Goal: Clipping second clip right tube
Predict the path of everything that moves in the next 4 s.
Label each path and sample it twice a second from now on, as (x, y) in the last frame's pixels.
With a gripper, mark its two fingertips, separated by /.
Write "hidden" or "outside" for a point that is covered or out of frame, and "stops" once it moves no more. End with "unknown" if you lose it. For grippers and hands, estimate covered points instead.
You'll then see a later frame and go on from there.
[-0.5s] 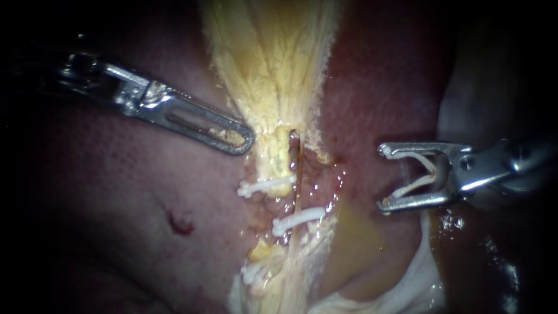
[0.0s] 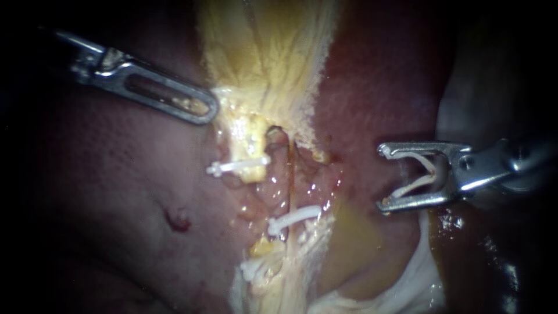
white surgical clip: (413, 174) (380, 185) (347, 197) (322, 201) (298, 202) (295, 218) (294, 231) stops
left gripper: (216, 110)/(214, 104) (209, 106)/(208, 100) (203, 103)/(201, 97) (203, 102)/(202, 96) (206, 102)/(204, 96) stops
right gripper: (379, 149)/(378, 207) (348, 162)/(347, 217) (317, 175)/(315, 228) (294, 180)/(289, 230) (274, 182)/(265, 229) (264, 200)/(264, 248) (257, 215)/(263, 263) (261, 220)/(267, 257) (261, 229)/(263, 240)

